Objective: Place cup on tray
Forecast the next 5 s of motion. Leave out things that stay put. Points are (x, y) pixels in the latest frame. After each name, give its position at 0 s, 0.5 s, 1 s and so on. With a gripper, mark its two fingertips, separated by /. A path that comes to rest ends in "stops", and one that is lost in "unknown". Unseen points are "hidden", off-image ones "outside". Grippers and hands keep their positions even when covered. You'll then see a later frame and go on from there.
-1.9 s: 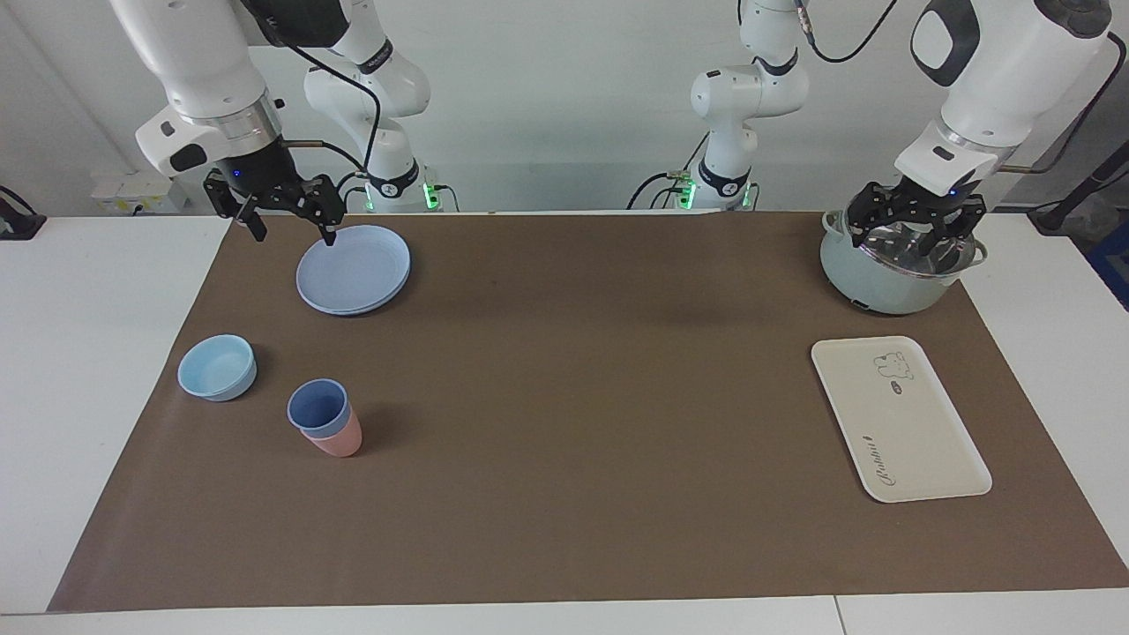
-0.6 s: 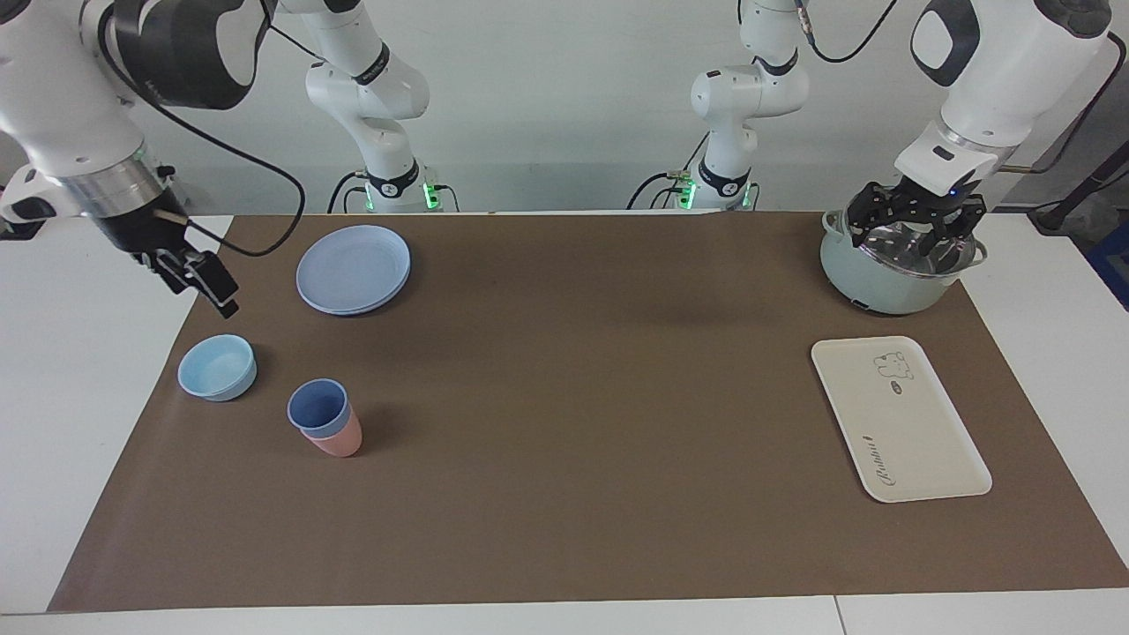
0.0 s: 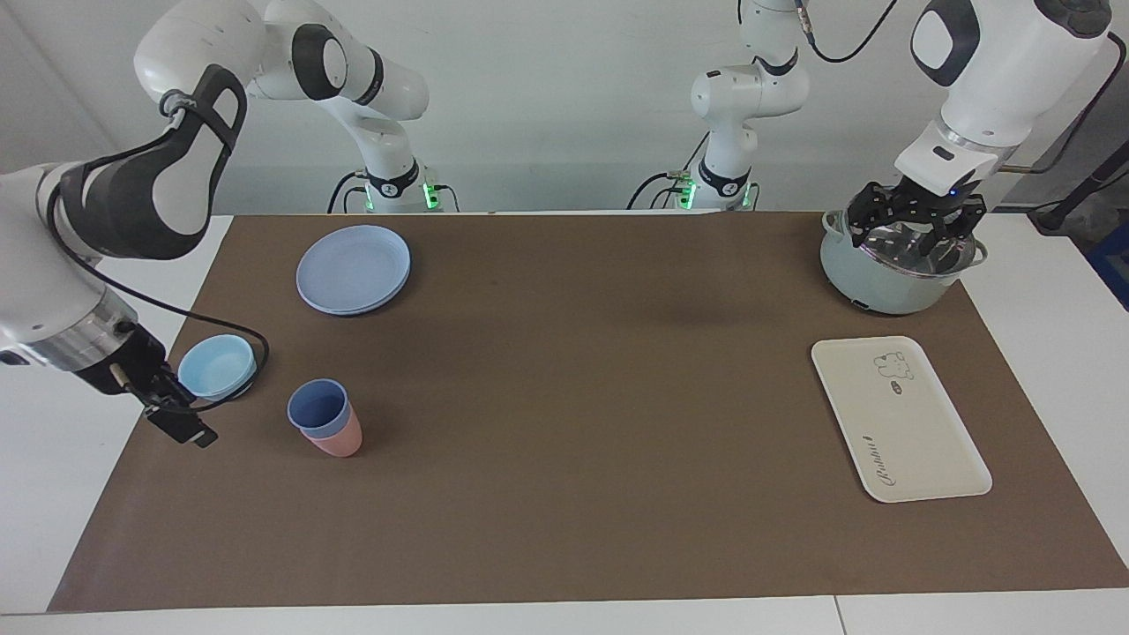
blue cup: (325, 416) (325, 416) (325, 416) (325, 416) (325, 416) (325, 416) (337, 410) (362, 389) (396, 361) (445, 337) (483, 319)
pink cup: (330, 425) (330, 425) (330, 425) (330, 425) (330, 425) (330, 425) (340, 421) (362, 404) (396, 381) (445, 359) (481, 343)
robot's right gripper: (191, 405)/(210, 441) (229, 436)/(236, 477) (277, 438)/(269, 488) (309, 417)/(303, 467) (312, 408)/(304, 458) (333, 408)/(326, 457) (350, 410)/(344, 458) (374, 396)/(371, 433) (414, 371)/(415, 406) (460, 346)/(465, 380) (493, 329)/(500, 363)

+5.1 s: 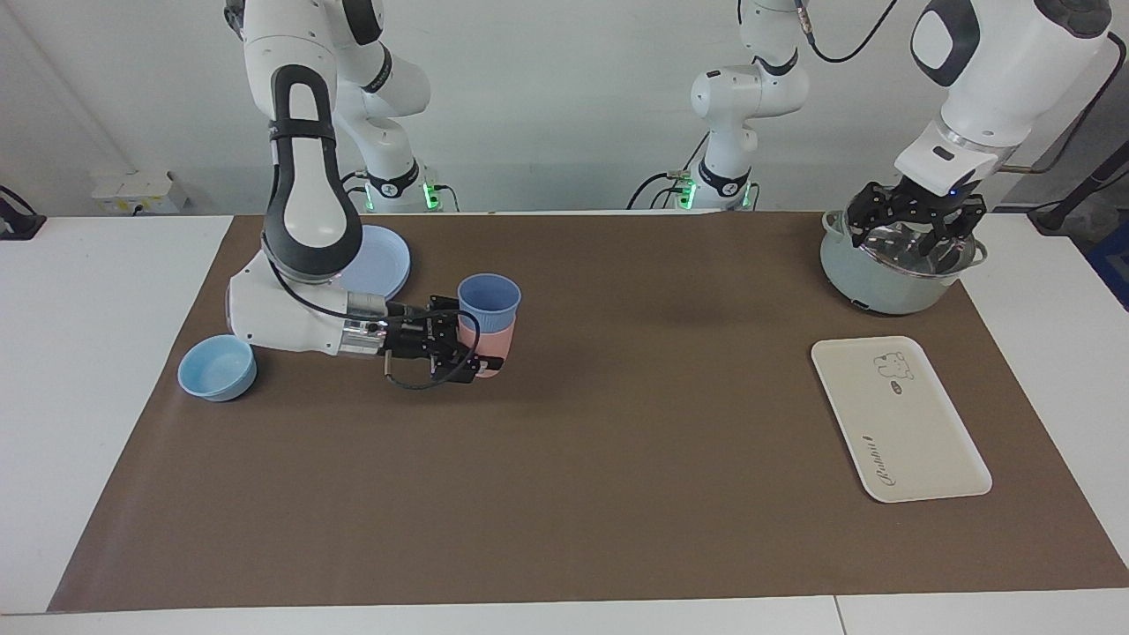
blue cup: (489, 316) (539, 302) (569, 300) (576, 302) (582, 303) (582, 303) (590, 297) (658, 268) (840, 305) (891, 357) (878, 374)
pink cup: (487, 340) (534, 330) (561, 327) (567, 328) (573, 330) (573, 330) (571, 330) (547, 333) (461, 366) (386, 397) (358, 403)
robot's left gripper: (860, 242)/(922, 250) (860, 242)/(922, 250) (798, 244)/(855, 247) (685, 258)/(732, 256) (605, 274)/(643, 275) (596, 290)/(620, 291) (608, 291)/(611, 291) (682, 253)/(685, 252) (876, 295)/(878, 294) (917, 350)/(920, 350) (902, 369)/(904, 368)
robot's right gripper: (498, 328)/(504, 362) (545, 316)/(551, 351) (577, 314)/(580, 351) (576, 318)/(577, 356) (582, 318)/(583, 356) (581, 318)/(583, 356) (581, 318)/(582, 356) (556, 328)/(553, 368) (473, 360)/(464, 402) (410, 388)/(396, 428) (379, 397)/(363, 436)

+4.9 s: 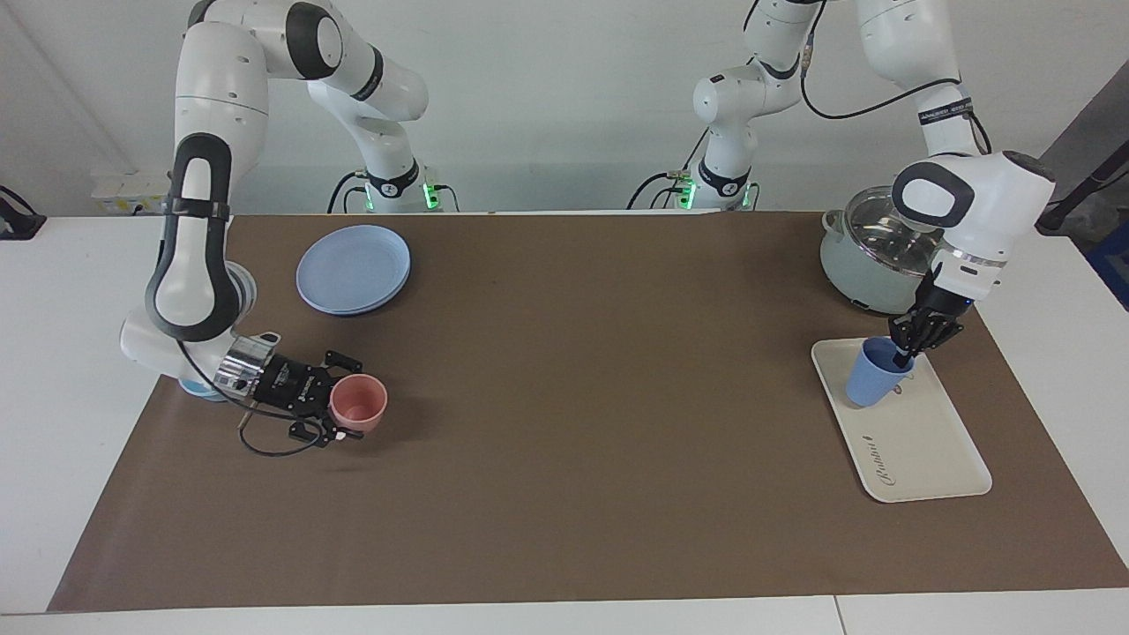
robot's left gripper: (902, 364)/(905, 364) (893, 372)/(918, 373) (899, 315)/(958, 324) (830, 281)/(886, 288) (825, 250)/(884, 254) (847, 231)/(910, 237) (846, 236)/(908, 240) (857, 234)/(918, 236) stops
robot's right gripper: (382, 395)/(367, 435) (383, 392)/(369, 431) (385, 393)/(371, 431) (389, 391)/(373, 429) (365, 393)/(345, 436) (306, 389)/(305, 421) (282, 336)/(323, 351) (281, 279)/(337, 287) (252, 247)/(313, 256) (259, 240)/(322, 248) (270, 213)/(332, 221)

